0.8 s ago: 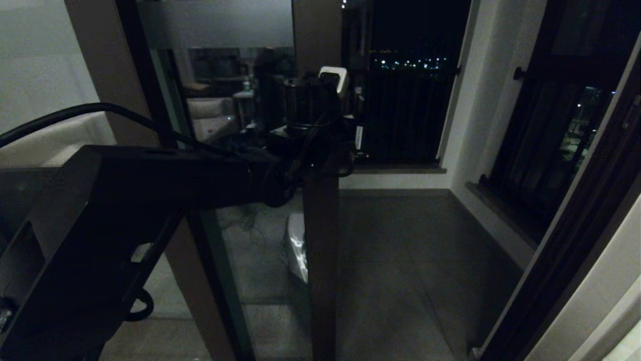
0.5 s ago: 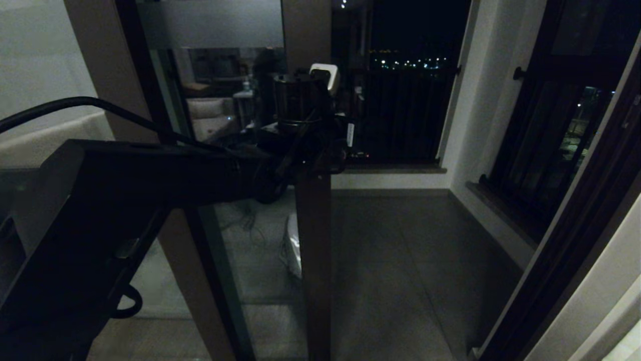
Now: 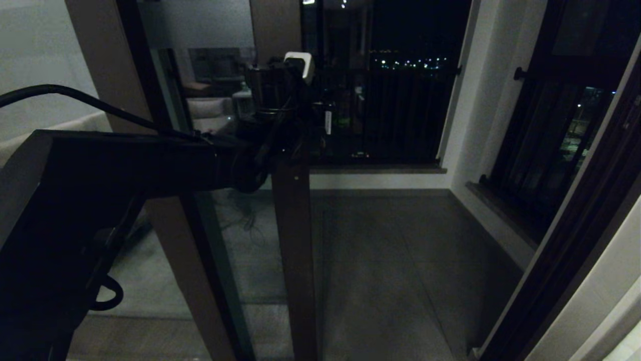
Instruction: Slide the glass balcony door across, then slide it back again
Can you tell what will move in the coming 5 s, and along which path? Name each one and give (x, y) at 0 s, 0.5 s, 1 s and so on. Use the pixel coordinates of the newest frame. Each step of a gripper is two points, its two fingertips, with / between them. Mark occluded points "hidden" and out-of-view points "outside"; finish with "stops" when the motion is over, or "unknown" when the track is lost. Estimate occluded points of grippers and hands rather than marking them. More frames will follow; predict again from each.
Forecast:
sliding glass balcony door: (165, 175) (153, 178) (143, 181) (140, 182) (137, 183) (133, 184) (129, 185) (126, 186) (123, 187) (119, 189) (117, 189)
black robot gripper: (281, 130)/(287, 130) (265, 129)/(271, 129) (251, 128)/(257, 128) (246, 128)/(252, 128) (241, 127)/(247, 127) (236, 127)/(242, 127) (229, 129)/(235, 129) (224, 131)/(230, 131) (218, 131)/(224, 131) (210, 131)/(216, 131) (207, 131)/(213, 131)

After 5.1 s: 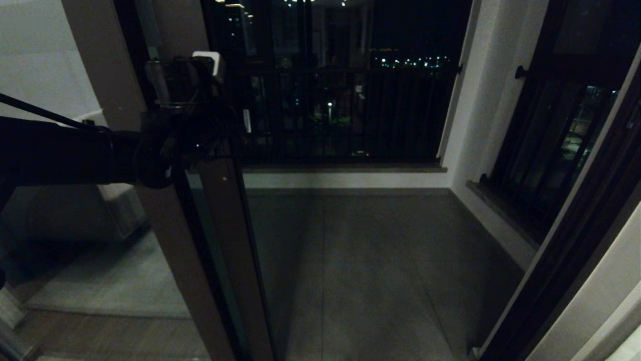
black robot gripper: (206, 131)/(212, 131) (204, 132)/(210, 132) (201, 132)/(207, 132) (197, 132)/(203, 132) (190, 124)/(196, 124) (154, 142)/(160, 142) (18, 178)/(24, 178) outside outside outside outside

